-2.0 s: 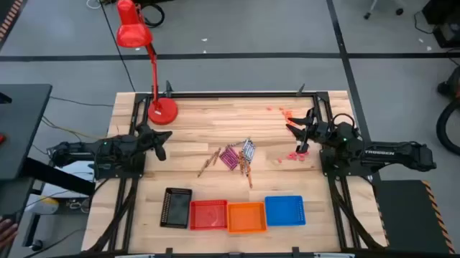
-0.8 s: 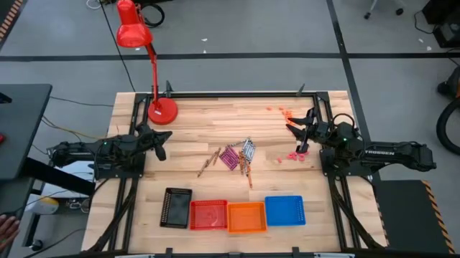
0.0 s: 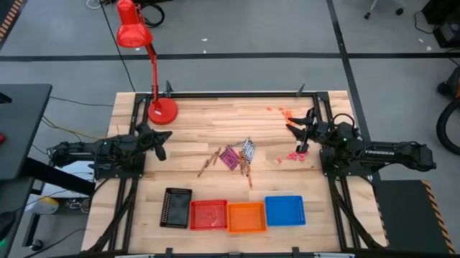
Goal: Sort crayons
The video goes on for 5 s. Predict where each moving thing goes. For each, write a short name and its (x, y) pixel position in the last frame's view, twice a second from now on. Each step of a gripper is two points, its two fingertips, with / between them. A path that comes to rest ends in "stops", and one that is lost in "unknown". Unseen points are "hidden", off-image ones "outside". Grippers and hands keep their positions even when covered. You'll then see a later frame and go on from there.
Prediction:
robot's left gripper: (172, 133)/(172, 133) (172, 133)/(172, 133) (172, 133)/(172, 133) (169, 122)/(169, 122) (167, 119)/(167, 120) (160, 112)/(160, 113) (164, 114)/(164, 114) (176, 119)/(176, 118) (184, 121)/(185, 122) (186, 122)/(188, 123) (187, 123)/(189, 124)
robot's right gripper: (286, 123)/(287, 118) (286, 123)/(287, 118) (286, 123)/(287, 118) (286, 123)/(287, 118) (287, 120)/(289, 116) (300, 100)/(301, 100) (294, 106)/(294, 105) (286, 109)/(286, 107) (263, 116)/(264, 113) (252, 121)/(253, 118) (251, 122)/(252, 119)

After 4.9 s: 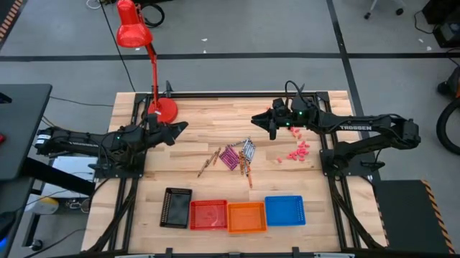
blue crayon: (252, 154) (252, 154) (252, 154) (252, 154) (252, 154) (252, 154) (252, 154) (252, 154) (252, 154) (259, 158) (265, 161)
robot's left gripper: (187, 123)/(188, 124) (197, 133)/(200, 135) (202, 154)/(206, 156) (201, 158)/(204, 161) (201, 154)/(204, 157) (201, 150)/(204, 153) (201, 147)/(204, 150) (201, 147)/(204, 150) (201, 147)/(204, 150) (201, 148)/(204, 151) (201, 151)/(204, 155)
robot's right gripper: (251, 121)/(252, 118) (252, 131)/(253, 127) (243, 141)/(244, 138) (234, 144)/(235, 140) (234, 141)/(235, 136) (234, 143)/(234, 137) (236, 145)/(236, 139) (239, 145)/(238, 139) (240, 145)/(240, 141) (241, 143)/(241, 143) (238, 139)/(238, 138)

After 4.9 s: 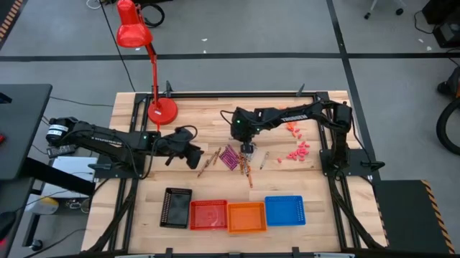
blue crayon: hidden hidden (251, 194) (257, 206) (272, 209) (276, 208) stops
blue crayon: (264, 161) (270, 163) (273, 165) hidden hidden hidden hidden hidden hidden hidden hidden
robot's left gripper: (201, 149)/(204, 153) (199, 154)/(202, 157) (199, 153)/(202, 157) (200, 153)/(202, 157) (200, 154)/(203, 156) (200, 157)/(203, 160) stops
robot's right gripper: (238, 139)/(238, 139) (238, 151)/(237, 151) (250, 189)/(249, 188) (257, 210)/(256, 209) (276, 211)/(276, 211) (276, 210)/(276, 207) (270, 205)/(271, 200) (256, 175)/(255, 171) (271, 167)/(267, 161) (278, 167)/(273, 162) (275, 166)/(274, 164)

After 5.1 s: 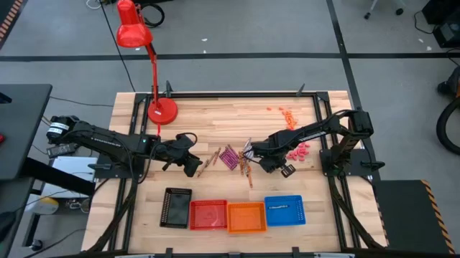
blue crayon: hidden hidden (268, 186) (277, 201) hidden (280, 219) stops
robot's right gripper: (274, 165)/(274, 165) (268, 162)/(268, 162) (269, 174)/(268, 174) (284, 201)/(284, 200) (284, 209)/(284, 207) (284, 212)/(284, 207) (254, 180)/(255, 176) (245, 179)/(249, 174) (245, 175)/(250, 169) (250, 183)/(255, 178) (251, 185)/(253, 182)

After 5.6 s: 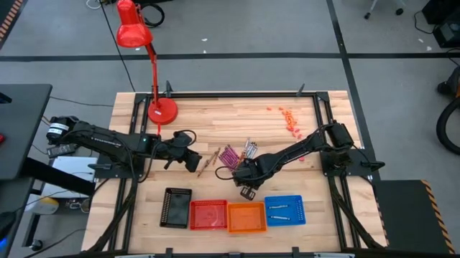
orange crayon: hidden hidden (252, 213) (249, 224) (249, 227) stops
orange crayon: hidden hidden (247, 164) (247, 164) hidden hidden hidden hidden hidden hidden (255, 207)
robot's right gripper: (253, 184)/(253, 183) (247, 190)/(247, 188) (249, 212)/(249, 210) (251, 212)/(251, 209) (248, 182)/(249, 178) (250, 167)/(254, 161) (246, 163)/(252, 159) (247, 165)/(251, 161) (249, 164)/(249, 163) (244, 174)/(245, 173) (250, 208)/(250, 207)

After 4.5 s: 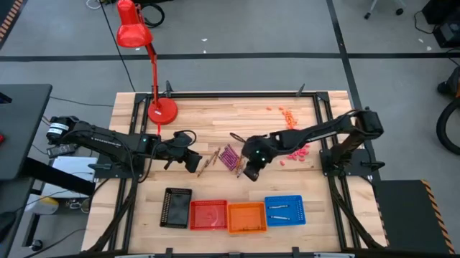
orange crayon: hidden (255, 207) (247, 215) (245, 218) (244, 223) stops
robot's left gripper: (199, 155)/(202, 158) (200, 152)/(203, 155) (202, 145)/(206, 148) (204, 145)/(207, 148) (205, 162)/(208, 165) (201, 167)/(205, 171) (202, 165)/(207, 169) (202, 163)/(206, 166) (202, 166)/(205, 170) (201, 171)/(203, 173) (202, 171)/(203, 172)
robot's right gripper: (244, 174)/(245, 173) (250, 208)/(250, 207) (249, 217)/(249, 215) (251, 217)/(252, 212) (245, 211)/(246, 206) (247, 190)/(249, 185) (249, 175)/(252, 170) (249, 175)/(251, 170) (248, 175)/(250, 170) (246, 176)/(248, 171) (245, 175)/(247, 170)

